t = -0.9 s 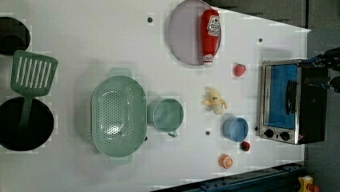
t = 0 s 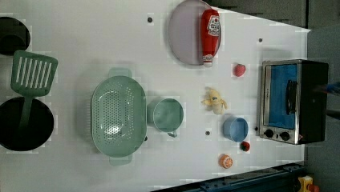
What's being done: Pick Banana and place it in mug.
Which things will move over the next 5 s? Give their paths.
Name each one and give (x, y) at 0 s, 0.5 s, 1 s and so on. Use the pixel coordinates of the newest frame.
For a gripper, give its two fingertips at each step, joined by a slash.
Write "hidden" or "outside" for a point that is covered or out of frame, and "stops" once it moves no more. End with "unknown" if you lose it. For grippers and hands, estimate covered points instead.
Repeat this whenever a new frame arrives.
yellow plush peeled banana: (215, 101) (215, 101) (215, 101) (212, 104) (213, 100) (220, 99) (242, 100) (288, 102) (307, 104) (233, 113) (189, 113)
black robot gripper: (322, 115)/(315, 89) (278, 109)/(275, 94) (234, 104)/(235, 99) (210, 107)/(213, 105) (208, 103)/(210, 100) (215, 101)/(218, 99) (237, 102)/(240, 100) (281, 105)/(284, 102) (300, 107)/(302, 104) (227, 116)/(230, 113) (183, 117)/(187, 113)

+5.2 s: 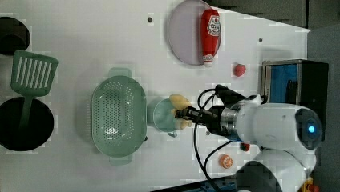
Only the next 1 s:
yellow plush peeled banana: (181, 111) (173, 111) (166, 116)
black robot gripper: (175, 115)/(178, 111) (166, 112)/(169, 109) (168, 112)/(172, 109)

